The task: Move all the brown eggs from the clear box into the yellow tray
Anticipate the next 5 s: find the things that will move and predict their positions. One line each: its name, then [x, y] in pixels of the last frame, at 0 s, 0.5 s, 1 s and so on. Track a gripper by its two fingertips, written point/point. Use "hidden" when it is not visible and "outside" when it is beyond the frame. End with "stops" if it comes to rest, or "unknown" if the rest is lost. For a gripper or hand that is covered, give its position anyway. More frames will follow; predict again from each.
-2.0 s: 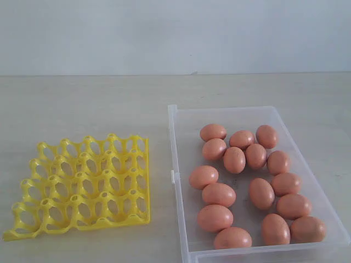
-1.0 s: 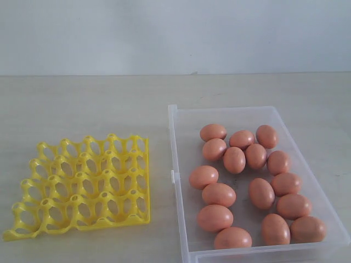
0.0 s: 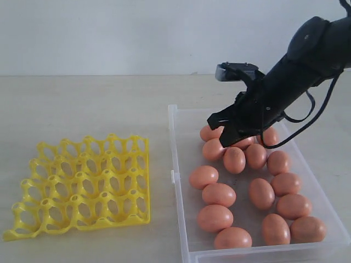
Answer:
brown egg: [234, 160] [234, 160] [234, 160] [234, 160] [237, 161] [249, 168] [254, 178] [252, 178] [248, 171] stops
brown egg: [256, 156] [256, 156] [256, 156] [256, 156] [258, 155] [265, 151] hidden hidden hidden hidden hidden
brown egg: [262, 193] [262, 193] [262, 193] [262, 193] [261, 193] [261, 195] [267, 203] stops
robot's right gripper: [224, 142]/[224, 142] [231, 145]/[231, 145] [228, 136]/[228, 136] [218, 145]/[242, 140] [217, 156]/[244, 154] [222, 161]/[249, 160] [232, 177]/[257, 175] [236, 186]/[261, 184] [233, 178]/[256, 176] [230, 172]/[254, 169] [231, 173]/[255, 171]

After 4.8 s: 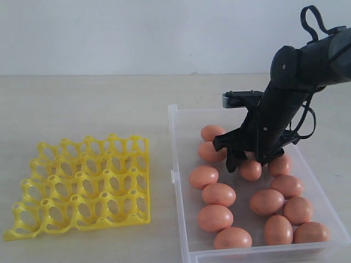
brown egg: [250, 169] [249, 170] [207, 134] [165, 99] [121, 77] [73, 109] [53, 125] [53, 129] [54, 133] [50, 138] [48, 138]
brown egg: [212, 152] [212, 152] [208, 148] [204, 144] [201, 140] hidden hidden [243, 165] hidden hidden hidden
brown egg: hidden [243, 138] [240, 138] [237, 138] [235, 138] hidden hidden [238, 139] hidden hidden hidden
brown egg: [279, 165] [279, 165] [275, 164] [271, 162] [268, 161] [269, 162] hidden hidden hidden hidden hidden
brown egg: [267, 202] [267, 202] [263, 198] [259, 194] stops
brown egg: [287, 186] [287, 186] [284, 183] [280, 180] [278, 178] [278, 180] hidden hidden hidden hidden hidden
brown egg: [298, 210] [298, 210] [294, 208] [290, 205] stops
brown egg: [278, 231] [278, 231] [274, 229] [271, 227] [268, 225] [273, 225] stops
brown egg: [311, 235] [311, 235] [308, 232] [304, 229] [302, 226] [304, 227] stops
robot's right gripper: [229, 169]/[253, 166] [234, 174]/[253, 172] [212, 156]/[228, 150] [162, 108]/[179, 99] [101, 78]/[122, 66] [43, 125]/[61, 106] [45, 121]/[60, 103] [33, 141]/[46, 125] [38, 140]/[50, 125] [41, 149]/[52, 133] [34, 147]/[46, 130]

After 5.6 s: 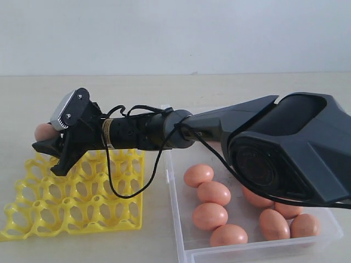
brown egg: [47, 133] [35, 134] [39, 136] [42, 137] [45, 138] [48, 143] stops
robot's right gripper: [37, 145]/[48, 128] [25, 144]/[37, 127] [29, 147]/[41, 130] [32, 146]/[45, 130] [32, 146]/[47, 128] [16, 109]/[35, 93] [4, 68]/[4, 68] [78, 98]/[78, 98] [156, 87]/[156, 87] [264, 110]/[264, 110] [243, 137]/[245, 136]

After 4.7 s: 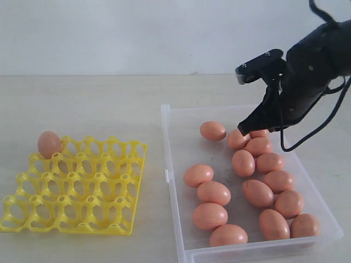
brown egg: [243, 163] [243, 163] [244, 164] [245, 166] [239, 157] [216, 131] [174, 108] [114, 102] [79, 106] [74, 114] [68, 124]
robot's right gripper: [270, 127]/[270, 127] [235, 144]/[252, 138] [228, 161]/[254, 156] [227, 165]/[250, 161] [227, 158]/[245, 153] [202, 136]/[220, 129] [159, 101]/[178, 91] [104, 83]/[125, 72] [56, 106]/[73, 90] [57, 117]/[71, 104] [56, 126]/[69, 113]

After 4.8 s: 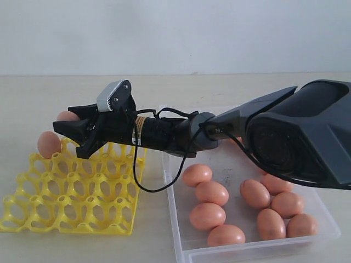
brown egg: [68, 121] [68, 129] [69, 135] [69, 137] [70, 140] [70, 143] stops
robot's right gripper: [56, 125]/[69, 112] [56, 132]/[68, 119] [60, 144]/[71, 129] [59, 145]/[70, 130] [59, 143]/[71, 129] [55, 138]/[73, 120] [46, 88]/[46, 88] [99, 36]/[99, 36] [194, 44]/[194, 44] [210, 102]/[210, 102] [240, 115]/[240, 115]

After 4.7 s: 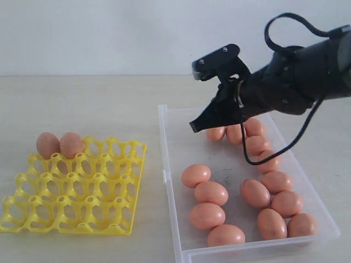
brown egg: [258, 145] [257, 145] [256, 145] hidden hidden hidden hidden hidden hidden hidden [179, 23]
brown egg: [254, 128] hidden hidden hidden hidden hidden hidden [264, 137] [263, 135] [262, 132] [260, 129]
robot's right gripper: [217, 114]/[217, 114] [269, 117]/[274, 114] [253, 139]/[257, 125] [251, 154]/[250, 139] [248, 150]/[247, 136] [251, 156]/[251, 136] [253, 161]/[257, 138] [251, 150]/[257, 132] [222, 111]/[236, 96] [150, 97]/[164, 80] [154, 46]/[175, 35]

